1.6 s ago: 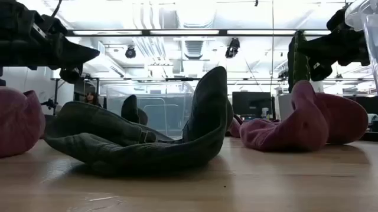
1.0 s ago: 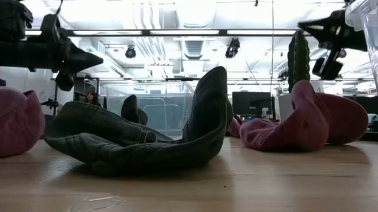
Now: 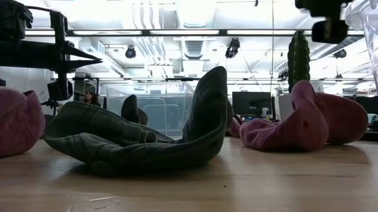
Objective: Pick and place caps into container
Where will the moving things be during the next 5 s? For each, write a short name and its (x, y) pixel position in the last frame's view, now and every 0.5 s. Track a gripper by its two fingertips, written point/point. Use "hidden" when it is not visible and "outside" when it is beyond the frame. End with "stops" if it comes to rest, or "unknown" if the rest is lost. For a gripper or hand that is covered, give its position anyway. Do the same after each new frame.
pink cap: (304, 120) (304, 120) (304, 120) (304, 120) (276, 84) (250, 55) (224, 26) (180, 14) (144, 37) (146, 67) (147, 91)
robot's right gripper: (302, 7)/(302, 9) (330, 47)/(319, 59) (355, 84)/(338, 93) (347, 110)/(340, 113) (302, 71)/(302, 71) (255, 27)/(255, 27) (249, 21)/(249, 21) (198, 17)/(198, 17) (160, 44)/(160, 44) (165, 70)/(165, 70) (162, 72)/(166, 72)

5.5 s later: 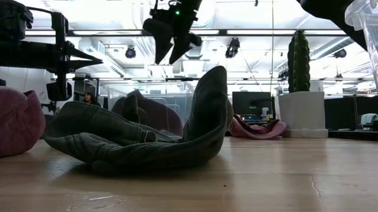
robot's right gripper: (157, 64)/(169, 65) (200, 63)/(208, 66) (187, 34)/(187, 35) outside outside outside (217, 0)/(217, 0) (250, 65)/(250, 65) (258, 81)/(263, 91) (264, 89)/(276, 103) (282, 101)/(298, 110)

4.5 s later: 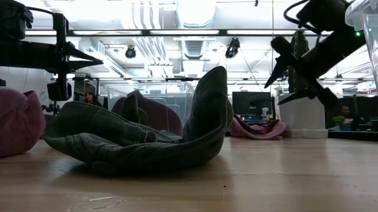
pink cap: (249, 126) (249, 126) (249, 126) (249, 126) (245, 123) (227, 107) (208, 72) (190, 31) (158, 51) (150, 78) (150, 92)
robot's left gripper: (103, 68)/(103, 68) (103, 67)/(103, 67) (103, 67)/(103, 67) (103, 67)/(103, 67) (103, 67)/(103, 67) (103, 67)/(103, 67) (103, 67)/(103, 67) (103, 56)/(103, 56) stops
robot's right gripper: (264, 89)/(276, 103) (282, 101)/(298, 110) (275, 113)/(289, 123) (272, 122)/(285, 131) (267, 130)/(273, 134) (250, 104)/(250, 104) (237, 54)/(238, 54) (213, 34)/(213, 34) (183, 48)/(183, 48) (175, 71)/(175, 71) (173, 80)/(178, 83)

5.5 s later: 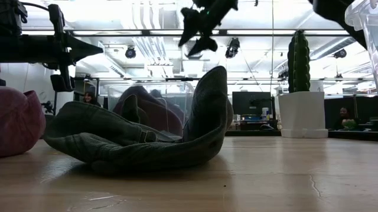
dark green cap: (143, 132) (143, 132) (143, 132) (143, 132) (142, 132) (137, 126) (140, 92) (143, 57) (160, 25) (192, 2) hidden
robot's left gripper: (103, 56)/(103, 56) (103, 57)/(103, 57) (103, 57)/(103, 57) (103, 59)/(103, 59) (103, 59)/(103, 59) (103, 59)/(103, 59) (103, 58)/(103, 58) (103, 47)/(103, 47) (101, 28)/(100, 25) (121, 13)/outside (145, 7)/outside
robot's right gripper: (178, 48)/(186, 57) (189, 21)/(195, 39) (205, 28)/(214, 51) (228, 90)/(242, 107) (219, 116)/(237, 132) (201, 115)/(217, 132) (197, 108)/(198, 109) (186, 42)/(187, 43) (214, 19)/(215, 19) (221, 2)/(221, 2) outside

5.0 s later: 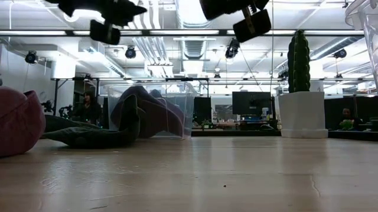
robot's left gripper: (145, 7)/outside outside outside outside outside outside outside outside outside outside outside

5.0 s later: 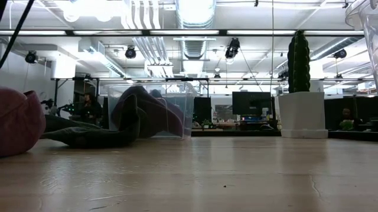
robot's left gripper: outside outside outside outside outside outside outside outside outside outside (80, 60)/(93, 52)

